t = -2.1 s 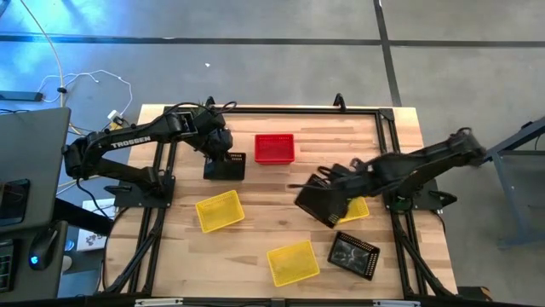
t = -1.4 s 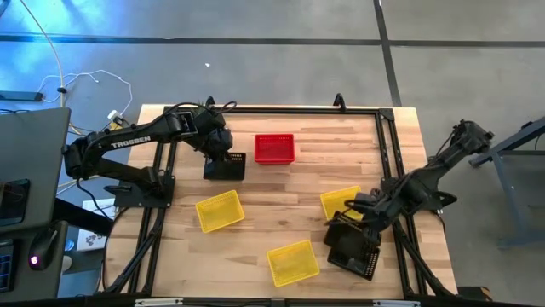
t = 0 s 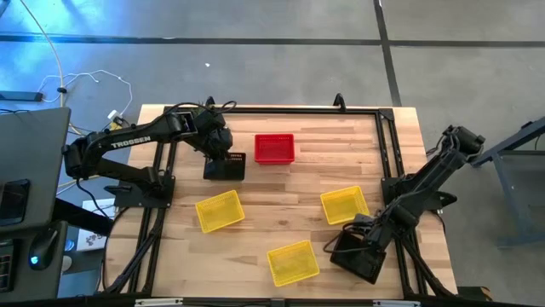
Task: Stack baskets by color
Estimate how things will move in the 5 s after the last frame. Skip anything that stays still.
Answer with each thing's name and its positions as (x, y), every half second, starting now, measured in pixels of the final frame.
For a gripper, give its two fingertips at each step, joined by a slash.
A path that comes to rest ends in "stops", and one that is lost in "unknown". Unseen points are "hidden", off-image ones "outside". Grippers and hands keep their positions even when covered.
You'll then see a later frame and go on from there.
black plastic basket: (225, 166) (225, 166) (225, 166) (225, 166) (225, 166) (225, 166) (229, 169) (235, 170) (244, 170) (257, 165) (266, 159)
robot's left gripper: (231, 159)/(231, 163) (230, 155)/(230, 159) (226, 146)/(227, 152) (226, 146)/(227, 153) (223, 148)/(224, 155) (224, 154)/(224, 158) (226, 157)/(226, 157) (230, 155)/(230, 155) (245, 163)/(245, 163) (254, 162)/(254, 162) (251, 147)/(251, 147)
robot's right gripper: (369, 247)/(369, 245) (366, 248)/(368, 243) (357, 227)/(360, 222) (350, 212)/(353, 207) (348, 210)/(351, 206) (347, 211)/(350, 206) (343, 212)/(346, 207) (336, 213)/(339, 208) (323, 206)/(326, 202) (299, 187)/(302, 182) (295, 155)/(298, 149)

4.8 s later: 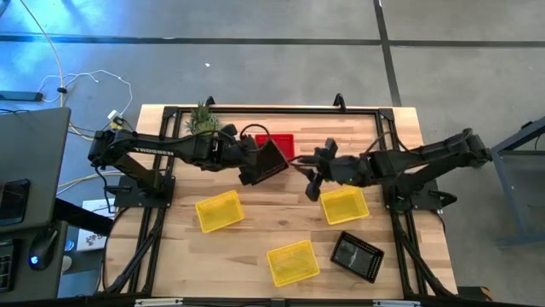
black plastic basket: (265, 162) (267, 153) (267, 151) (270, 154) (273, 158) (278, 163) (291, 169) (311, 182) (332, 201) (345, 214) (357, 228)
robot's left gripper: (252, 151)/(252, 151) (252, 141)/(252, 141) (253, 139)/(253, 139) (259, 146)/(259, 146) (260, 146)/(260, 147) (262, 150)/(264, 156) (274, 163)/(275, 171) (271, 163)/(272, 171) stops
robot's right gripper: (294, 166)/(297, 161) (292, 151)/(294, 145) (281, 148)/(286, 137) (280, 146)/(287, 136) (285, 146)/(286, 145) (293, 147)/(293, 147) (305, 151)/(305, 151) (322, 163)/(322, 163) (335, 180)/(335, 180) (346, 192)/(346, 192) (349, 204)/(349, 204)

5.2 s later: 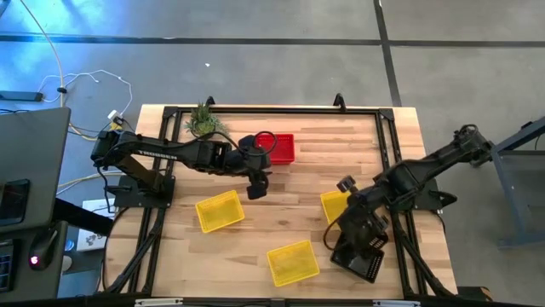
black plastic basket: (362, 233) (369, 250) (369, 258) (365, 258) (363, 258) (361, 258) (360, 258) (357, 256) stops
robot's right gripper: (348, 213)/(348, 213) (350, 235)/(350, 235) (347, 247)/(347, 247) (344, 247)/(344, 247) (343, 248)/(343, 248) (342, 246)/(342, 246) (344, 248)/(341, 246) (340, 239)/(338, 236) (341, 239)/(341, 235) (345, 236)/(347, 233) (355, 235)/(357, 232)

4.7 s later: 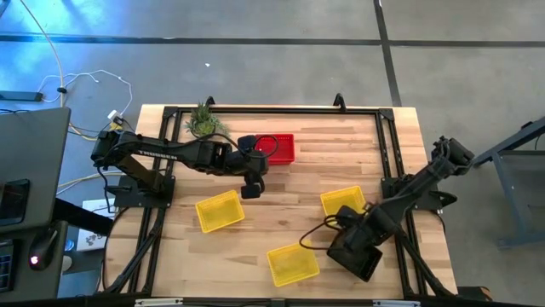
robot's left gripper: (265, 164)/(266, 172) (265, 164)/(266, 172) (265, 164)/(266, 172) (265, 164)/(266, 172) (265, 164)/(266, 172) (265, 164)/(265, 172) (262, 164)/(263, 172) (259, 168)/(259, 176) (248, 177)/(248, 184) (238, 187)/(238, 195) (227, 183)/(227, 190)
robot's right gripper: (351, 236)/(353, 232) (355, 236)/(357, 233) (358, 236)/(358, 236) (359, 236)/(359, 236) (359, 234)/(359, 234) (358, 236)/(358, 236) (358, 239)/(358, 238) (353, 233)/(357, 227) (345, 209)/(348, 203) (337, 193)/(338, 186) (335, 195)/(335, 188)

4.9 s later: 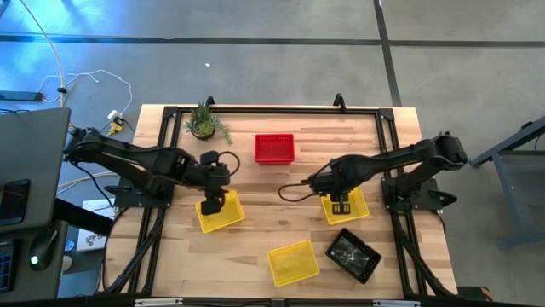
yellow plastic basket: (345, 205) (345, 203) (344, 200) (343, 194) (318, 186) (296, 202) (295, 226) (295, 246) (298, 258) (299, 254) (301, 246)
yellow plastic basket: (293, 263) (293, 263) (293, 263) (293, 263) (293, 263) (293, 263) (293, 263) (293, 263) (294, 263) (299, 256) (301, 248)
robot's left gripper: (228, 183)/(229, 191) (225, 182)/(226, 190) (225, 182)/(226, 190) (221, 182)/(221, 190) (220, 183)/(221, 190) (219, 184)/(220, 192) stops
robot's right gripper: (335, 194)/(335, 188) (336, 196)/(336, 190) (341, 187)/(341, 187) (343, 180)/(343, 180) (321, 171)/(321, 171) (300, 186)/(300, 185) (296, 209)/(296, 209) (295, 231)/(295, 231) (294, 244)/(294, 244) (297, 242)/(297, 242) (298, 233)/(298, 233)

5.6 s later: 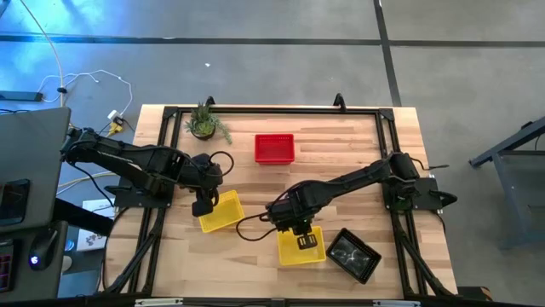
yellow plastic basket: (220, 211) (220, 211) (220, 211) (220, 211) (220, 211) (220, 211) (224, 211) (238, 209) (251, 189) (248, 178) (245, 173)
robot's left gripper: (217, 187)/(218, 195) (218, 185)/(219, 192) (215, 183)/(217, 190) (214, 187)/(216, 194) (214, 190)/(216, 196) (214, 194)/(215, 200) (221, 201)/(221, 202) (237, 200)/(237, 200) (246, 177)/(246, 177) (244, 164)/(244, 164) (248, 157)/(248, 157)
robot's right gripper: (298, 232)/(297, 228) (293, 224)/(292, 219) (289, 202)/(289, 197) (292, 187)/(292, 182) (292, 179)/(293, 174) (292, 178)/(293, 173) (293, 177)/(293, 172) (295, 185)/(296, 180) (282, 184)/(283, 179) (268, 170)/(270, 164) (263, 163)/(267, 154)

